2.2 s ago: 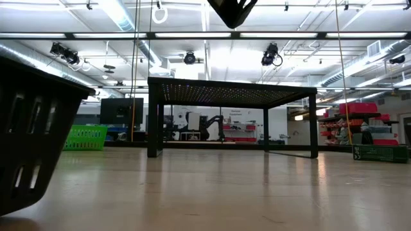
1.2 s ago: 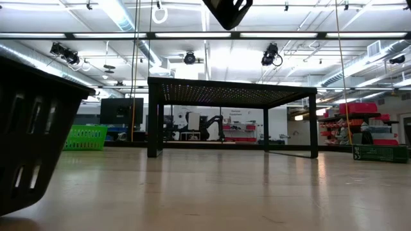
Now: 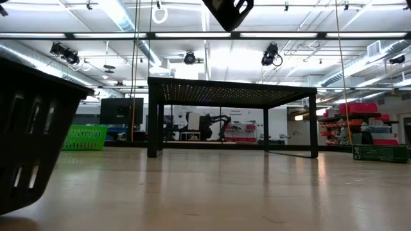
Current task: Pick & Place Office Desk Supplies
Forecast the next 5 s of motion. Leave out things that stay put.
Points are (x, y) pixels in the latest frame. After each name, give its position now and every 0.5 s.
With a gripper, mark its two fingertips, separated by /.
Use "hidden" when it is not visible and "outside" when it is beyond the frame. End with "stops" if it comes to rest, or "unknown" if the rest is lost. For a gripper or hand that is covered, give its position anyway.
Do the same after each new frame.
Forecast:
black plastic basket: (30, 132) (33, 132) (51, 131) (64, 128) (68, 127) (68, 127) (52, 127) (39, 128) (37, 129) (36, 130) (39, 133)
dark green box: hidden hidden (20, 44) (35, 41) (42, 40) (48, 39) (51, 51) (47, 52) (48, 51) (49, 51) (56, 61)
Crayola box with coloured dots: hidden hidden hidden hidden hidden hidden hidden (12, 29) (14, 30) (16, 31) (23, 38)
robot's right gripper: outside outside outside outside outside outside outside (74, 61)/(74, 61) (82, 74)/(82, 74) (82, 76)/(82, 76) (79, 70)/(79, 70)

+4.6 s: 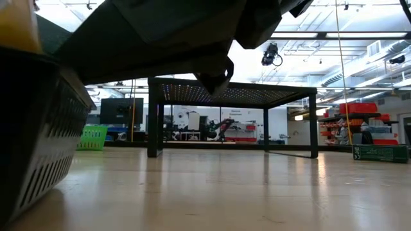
black plastic basket: (36, 130) (39, 134) (41, 136) (41, 136) (41, 136) (42, 136) (44, 137) stops
dark green box: (49, 51) (58, 63) (65, 71) (67, 71) (67, 71) hidden hidden hidden hidden hidden hidden
Crayola box with coloured dots: (16, 31) (25, 40) (31, 46) (31, 46) (31, 46) (31, 45) (39, 49) (46, 54) stops
robot's left gripper: outside outside outside outside outside outside outside outside outside (1, 56)/(1, 56) (5, 28)/outside
robot's right gripper: (82, 76)/(82, 76) (83, 72)/(83, 72) (98, 25)/(98, 25) (103, 42)/(103, 42) (88, 33)/(88, 33) (77, 59)/(77, 59) (80, 67)/(80, 67) (78, 66)/(78, 66) (84, 56)/(84, 56) outside (69, 16)/(86, 29)

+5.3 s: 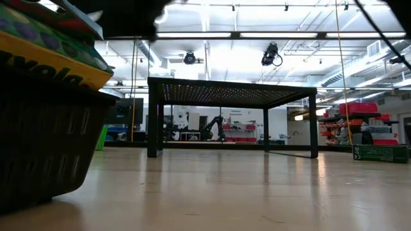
robot's left gripper: outside outside (36, 66)/(9, 55) (3, 142)/outside (20, 161)/outside (32, 149)/(28, 150) (11, 63)/(4, 60) (22, 67)/(16, 65) (45, 63)/(40, 61) (67, 64)/(63, 62) (68, 59)/(64, 57)
robot's right gripper: (61, 12)/(81, 34) (28, 83)/(50, 93) outside/(60, 2) outside outside outside outside outside outside/(105, 9) outside/(102, 12) (87, 23)/(91, 27)

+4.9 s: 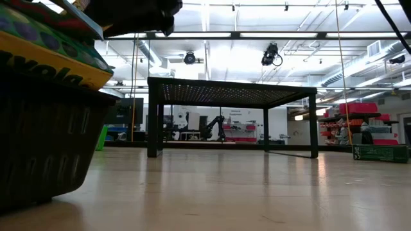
black plastic basket: (45, 137) (45, 137) (45, 137) (45, 137) (45, 137) (46, 137) (53, 137) stops
yellow Crayola chalk box: (78, 22) (78, 21) (67, 6) (74, 6) hidden hidden (63, 42) stops
robot's left gripper: (68, 59)/(63, 57) (62, 56)/(49, 51) (36, 53)/(2, 40) (46, 54)/(19, 43) (52, 51)/(28, 41) (58, 48)/(37, 38) (67, 52)/(51, 44) (67, 53)/(50, 44) (68, 52)/(51, 44) (70, 51)/(54, 43) (70, 50)/(54, 43)
robot's right gripper: (86, 23)/(95, 32) (90, 22)/(92, 24) outside outside outside (68, 12)/(66, 10) (72, 60)/(69, 56) (84, 63)/(73, 48) outside (86, 22)/(81, 18) (94, 33)/(81, 22)

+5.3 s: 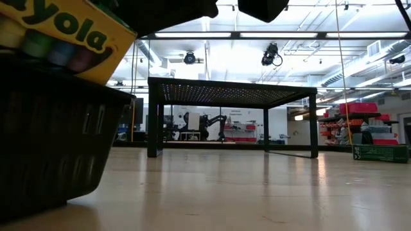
green and yellow crayon box: (381, 153) (381, 153) (381, 153) (381, 153) (381, 153) (381, 153) (381, 153) (381, 153) (381, 153) (375, 154) (360, 154)
robot's left gripper: (70, 50)/(54, 43) (70, 51)/(55, 43) (70, 50)/(55, 43) (72, 49)/(56, 42) (79, 43)/(66, 38) (81, 27)/(66, 19) (82, 25)/(67, 18) (79, 27)/(63, 18) (77, 29)/(60, 20) (74, 31)/(55, 21) (71, 33)/(51, 23)
robot's right gripper: (103, 41)/(82, 21) (126, 35)/(97, 12) (149, 33)/(135, 16) (221, 65)/(207, 55) (285, 101)/(277, 90) outside (275, 26)/(271, 36) (357, 124)/(358, 126) (390, 137)/(393, 137) (406, 154)/(406, 154) (331, 125)/(331, 125)

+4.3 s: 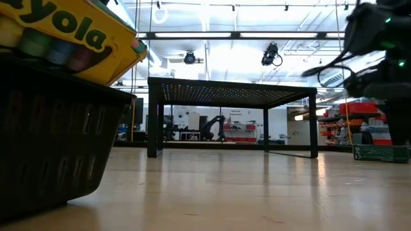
green and yellow crayon box: (381, 153) (366, 154) (351, 154) (336, 155) (317, 157) (317, 157) (311, 157) (283, 157) (264, 157) (252, 157) (250, 157)
robot's left gripper: (74, 31)/(56, 21) (72, 32)/(52, 22) (71, 33)/(51, 23) (69, 33)/(47, 23) (67, 35)/(45, 24) (66, 35)/(43, 24) (65, 35)/(42, 25) (65, 35)/(41, 25) (65, 37)/(41, 26) (65, 37)/(42, 26) (67, 36)/(44, 27)
robot's right gripper: (399, 145)/(400, 145) (345, 129)/(345, 129) (358, 140)/(358, 140) (363, 152)/(363, 152) (303, 124)/(303, 124) (339, 135)/(339, 136) (359, 145)/(361, 146) (315, 143)/(321, 157) (302, 141)/(307, 160) (288, 135)/(289, 139) (287, 131)/(287, 133)

